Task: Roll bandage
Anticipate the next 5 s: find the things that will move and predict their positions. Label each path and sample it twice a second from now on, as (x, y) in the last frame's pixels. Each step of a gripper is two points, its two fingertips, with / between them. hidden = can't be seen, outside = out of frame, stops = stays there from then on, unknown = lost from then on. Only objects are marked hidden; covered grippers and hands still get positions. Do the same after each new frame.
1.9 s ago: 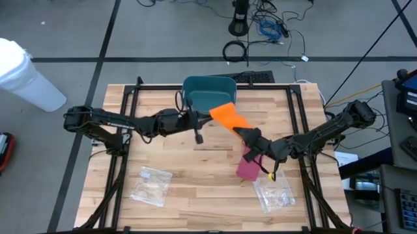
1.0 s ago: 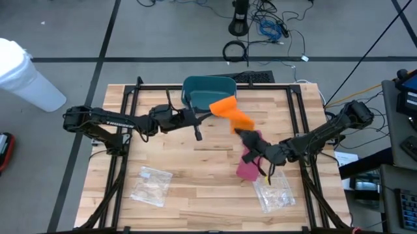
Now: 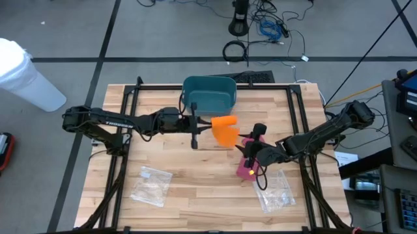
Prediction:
orange bandage: (225, 131) (221, 136) (221, 137) (221, 139) (222, 138) (225, 135) (225, 134) (225, 132) (225, 136) stops
robot's left gripper: (215, 127)/(215, 127) (215, 130)/(215, 131) (215, 133)/(215, 133) (215, 134)/(215, 134) (214, 131)/(214, 131) (212, 128)/(212, 128) (212, 125)/(212, 125) (213, 123)/(213, 123) (213, 122)/(213, 123) (214, 137)/(214, 138) (212, 146)/(212, 147)
robot's right gripper: (236, 144)/(239, 135) (235, 142)/(237, 133) (226, 144)/(227, 135) (220, 144)/(220, 143) (223, 141)/(223, 141) (230, 140)/(230, 140) (229, 144)/(229, 144) (227, 146)/(227, 146) (227, 150)/(227, 150) (226, 138)/(226, 138) (226, 125)/(226, 125)

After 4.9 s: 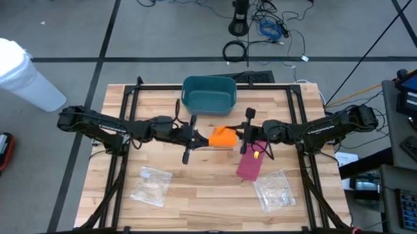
orange bandage: (223, 137) (222, 138) (220, 145) (219, 150) (217, 148) (217, 146) (218, 144) (219, 141) (221, 143) (224, 148) (225, 150)
robot's left gripper: (212, 145)/(212, 145) (210, 153)/(210, 153) (212, 146)/(212, 147) (210, 139)/(210, 140) (209, 135)/(209, 136) (210, 134)/(210, 135) (210, 134)/(210, 135) (209, 138)/(209, 139) (205, 160)/(205, 160) (210, 167)/(210, 167) (212, 158)/(212, 158)
robot's right gripper: (226, 127)/(226, 127) (227, 119)/(227, 119) (228, 139)/(228, 135) (233, 143)/(233, 138) (229, 152)/(228, 145) (216, 156)/(215, 143) (210, 150)/(210, 150) (216, 137)/(216, 137) (218, 121)/(218, 121) (224, 125)/(224, 125) (227, 145)/(227, 145)

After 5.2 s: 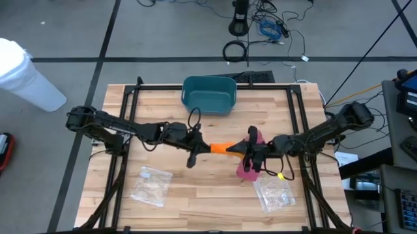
orange bandage: (226, 149) (226, 148) (226, 144) (226, 140) (223, 134) (220, 127) (222, 121) (223, 118) (218, 126) (216, 136) (217, 138)
robot's left gripper: (213, 151)/(213, 151) (213, 146)/(213, 147) (212, 142)/(212, 142) (214, 137)/(214, 138) (204, 131)/(204, 131) (206, 126)/(206, 127) (209, 119)/(209, 119) (209, 118)/(209, 118) (210, 127)/(210, 127) (207, 135)/(207, 136) (209, 136)/(209, 137)
robot's right gripper: (226, 150)/(226, 150) (222, 156)/(222, 154) (222, 150)/(223, 146) (222, 151)/(223, 141) (222, 149)/(224, 138) (223, 142)/(224, 133) (225, 138)/(225, 133) (230, 134)/(231, 127) (230, 143)/(233, 134) (232, 144)/(233, 136) (216, 152)/(216, 144)

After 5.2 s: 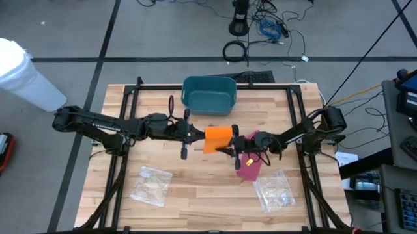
orange bandage: (218, 138) (218, 141) (219, 142) (220, 142) (223, 143) (225, 143) (225, 144) (224, 144) (220, 140) stops
robot's left gripper: (209, 136)/(209, 137) (208, 142)/(208, 143) (207, 151)/(207, 152) (211, 162)/(211, 163) (212, 161)/(212, 161) (214, 148)/(214, 148) (215, 143)/(215, 144) (215, 145)/(215, 146) (211, 142)/(211, 142) stops
robot's right gripper: (215, 148)/(215, 147) (217, 141)/(217, 141) (219, 127)/(219, 127) (224, 116)/(224, 116) (236, 124)/(236, 124) (232, 141)/(232, 141) (226, 151)/(226, 150) (226, 152)/(227, 147) (228, 154)/(228, 148) (231, 150)/(235, 137) (235, 149)/(236, 139)

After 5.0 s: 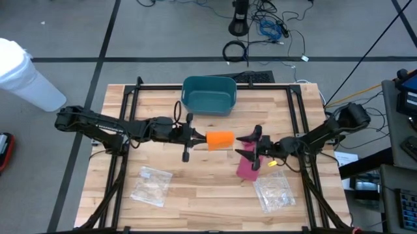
orange bandage: (220, 140) (221, 139) (222, 139) (222, 138) (223, 135) (224, 133) (224, 138) (223, 142) (222, 152) stops
robot's left gripper: (210, 141)/(210, 141) (211, 140)/(211, 140) (212, 137)/(212, 138) (212, 135)/(212, 135) (212, 128)/(212, 129) (214, 134)/(214, 134) (213, 149)/(213, 149) (213, 144)/(213, 144) (212, 153)/(211, 154) (209, 159)/(209, 159) (210, 153)/(210, 154)
robot's right gripper: (235, 149)/(236, 139) (222, 149)/(222, 146) (222, 148)/(222, 148) (222, 152)/(222, 152) (228, 153)/(228, 153) (222, 148)/(222, 148) (223, 141)/(223, 141) (224, 149)/(224, 148) (226, 144)/(226, 141) (241, 146)/(243, 143) (240, 157)/(242, 151)

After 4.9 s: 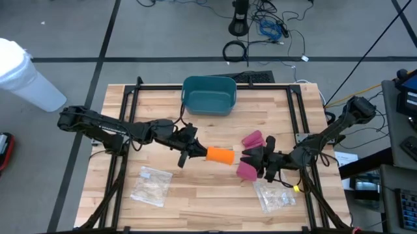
orange bandage: (220, 155) (222, 153) (222, 153) (222, 154) (223, 155) (221, 154) (218, 153) (216, 151) (213, 156) (212, 159) (212, 161)
robot's left gripper: (210, 154)/(210, 155) (211, 152)/(211, 152) (211, 153)/(211, 153) (214, 155)/(214, 156) (215, 154)/(215, 155) (212, 157)/(212, 160) (205, 154)/(204, 157) (194, 150)/(194, 153) (204, 163)/(204, 166) (207, 162)/(207, 165) (206, 161)/(206, 164)
robot's right gripper: (241, 158)/(242, 152) (236, 157)/(238, 151) (234, 153)/(237, 146) (231, 154)/(232, 149) (231, 151)/(231, 150) (231, 152)/(231, 152) (230, 149)/(230, 149) (223, 148)/(223, 147) (219, 156)/(219, 156) (218, 158)/(218, 158) (220, 165)/(220, 163)

